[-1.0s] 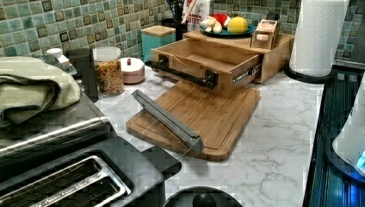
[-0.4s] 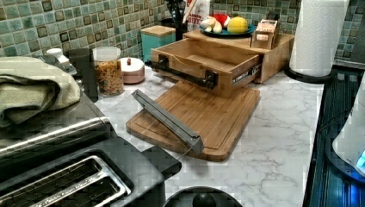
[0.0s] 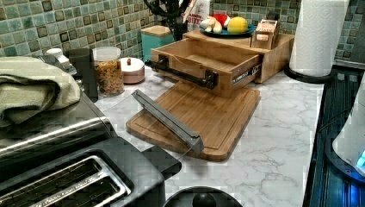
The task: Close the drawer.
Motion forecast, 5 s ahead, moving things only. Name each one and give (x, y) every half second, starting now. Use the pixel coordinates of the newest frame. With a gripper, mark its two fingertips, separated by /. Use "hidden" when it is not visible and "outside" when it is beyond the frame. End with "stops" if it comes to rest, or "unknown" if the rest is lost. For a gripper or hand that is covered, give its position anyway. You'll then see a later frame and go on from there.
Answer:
wooden drawer with black handle: (206, 62) (206, 62) (206, 62) (206, 62) (207, 62) (208, 61) (212, 59) (224, 53) (237, 47) stops
black robot gripper: (176, 41)/(180, 40) (169, 57)/(173, 57) (165, 66)/(169, 66) (165, 73)/(169, 73) (167, 76)/(171, 76) (171, 75)/(175, 75) (176, 73)/(180, 73) (192, 65)/(196, 65) (208, 57)/(212, 57) stops

